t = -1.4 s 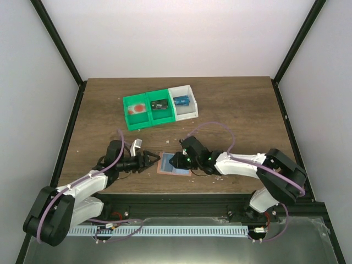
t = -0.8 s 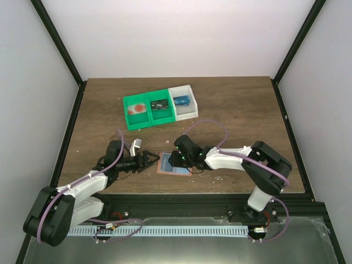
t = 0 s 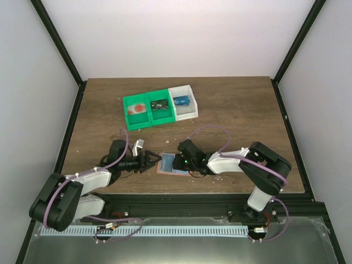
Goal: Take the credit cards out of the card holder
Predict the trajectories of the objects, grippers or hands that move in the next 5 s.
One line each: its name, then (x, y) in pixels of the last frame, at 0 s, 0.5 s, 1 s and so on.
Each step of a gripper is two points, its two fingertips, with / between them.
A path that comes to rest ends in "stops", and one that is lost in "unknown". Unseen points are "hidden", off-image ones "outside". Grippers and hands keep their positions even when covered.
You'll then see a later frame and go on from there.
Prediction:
robot's left gripper: (156, 163)/(161, 158) (159, 165)/(165, 160) (161, 166)/(167, 161) (160, 163)/(166, 158) (161, 164)/(167, 159) (163, 164)/(168, 159) (159, 163)/(166, 158) (160, 164)/(167, 159) (161, 164)/(168, 159) (163, 162)/(168, 157) (167, 165)/(172, 160)

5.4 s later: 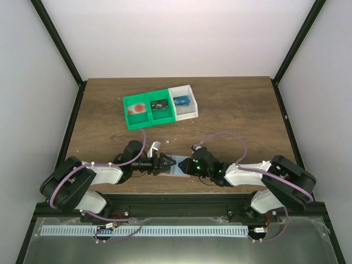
blue credit card: hidden hidden (179, 166) (178, 166) (177, 166) (177, 165) (177, 165) (177, 165) (171, 163) (166, 160) (165, 160)
robot's left gripper: (171, 167)/(176, 162) (172, 165)/(177, 161) (165, 163)/(170, 159) (168, 165)/(171, 163) (170, 166)/(173, 164) (172, 165)/(172, 165) (172, 165)/(172, 165) (172, 165)/(172, 165) (166, 162)/(166, 162) (162, 160)/(162, 160) (161, 161)/(161, 161)
robot's right gripper: (179, 165)/(181, 166) (184, 161)/(188, 162) (180, 164)/(184, 165) (179, 166)/(182, 167) (178, 166)/(182, 167) (178, 166)/(182, 167) (178, 166)/(181, 167) (178, 166)/(181, 167) (178, 166)/(181, 167) (182, 166)/(185, 167) (182, 166)/(186, 167)

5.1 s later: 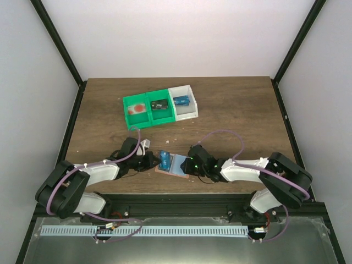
blue credit card: (164, 160) (164, 162) (163, 156) (165, 144) (166, 145) (167, 145) (164, 170) (164, 180) (163, 180) (164, 166) (156, 144)
robot's left gripper: (161, 161)/(161, 161) (160, 163)/(160, 163) (159, 158)/(159, 158) (160, 147)/(160, 147) (160, 148)/(160, 148) (161, 151)/(161, 150) (154, 153)/(157, 155) (155, 170)/(157, 172) (158, 173)/(158, 173) (157, 161)/(157, 161) (147, 144)/(147, 144)
robot's right gripper: (182, 166)/(185, 167) (180, 164)/(184, 164) (178, 157)/(185, 158) (175, 152)/(180, 156) (168, 153)/(169, 154) (170, 153)/(170, 153) (173, 178)/(173, 178) (173, 184)/(173, 184) (171, 183)/(171, 183) (173, 172)/(175, 167) (168, 156)/(169, 157)

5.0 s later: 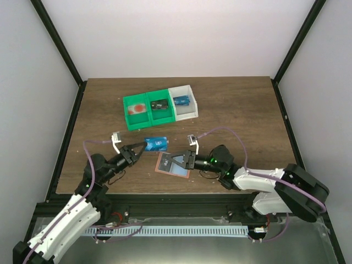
blue credit card: (156, 144) (154, 140) (154, 140) (155, 141) (176, 110) (185, 100) (184, 96) (182, 97) (181, 97) stops
robot's left gripper: (147, 144)/(147, 144) (145, 141)/(145, 141) (145, 141)/(145, 141) (143, 142)/(145, 138) (134, 136)/(146, 135) (132, 136)/(147, 140) (134, 137)/(149, 142) (135, 138)/(149, 143) stops
robot's right gripper: (168, 156)/(169, 157) (165, 145)/(165, 146) (163, 143)/(163, 144) (164, 143)/(164, 143) (183, 114)/(183, 114) (193, 102)/(193, 102) (188, 97)/(188, 97) (186, 100)/(186, 100) (185, 97)/(185, 97) (184, 98)/(186, 98) (183, 93)/(187, 95)

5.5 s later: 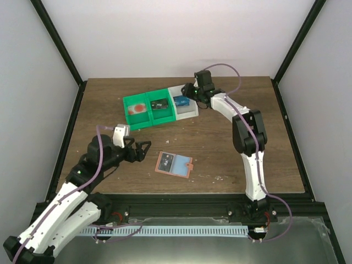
black credit card: (166, 162) (166, 162) (166, 162) (169, 163) (171, 165) stops
robot's left gripper: (135, 139)/(151, 143) (143, 144)/(156, 145) (157, 156)/(165, 155) (160, 163)/(165, 162) (164, 170)/(166, 169) (167, 166)/(167, 166) stops
robot's right gripper: (182, 90)/(189, 93) (189, 107)/(197, 110) (184, 139)/(191, 142) (176, 152)/(184, 155) (174, 154)/(181, 156) (170, 158)/(176, 159) (174, 163)/(180, 164) (175, 163)/(179, 164) (175, 164)/(177, 164) stops

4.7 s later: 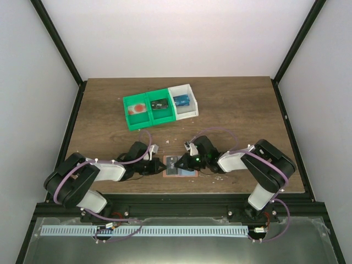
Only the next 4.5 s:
black credit card: (172, 166) (172, 166) (173, 166) (173, 165) (174, 165) (174, 164) (175, 164) (178, 161) (185, 157) (184, 158)
robot's left gripper: (166, 167)/(166, 167) (166, 167)/(166, 167) (167, 167)/(167, 167) (167, 167)/(167, 167) (167, 167)/(167, 167) (167, 167)/(167, 167) (167, 167)/(167, 167) (167, 167)/(167, 167) (166, 167)/(168, 166) (165, 153)/(170, 152)
robot's right gripper: (175, 165)/(176, 166) (175, 166)/(176, 166) (177, 166)/(178, 166) (177, 165)/(177, 165) (178, 164)/(178, 164) (178, 164)/(178, 164) (178, 163)/(179, 163) (182, 161)/(182, 161) (191, 158)/(191, 158) (188, 159)/(188, 159)

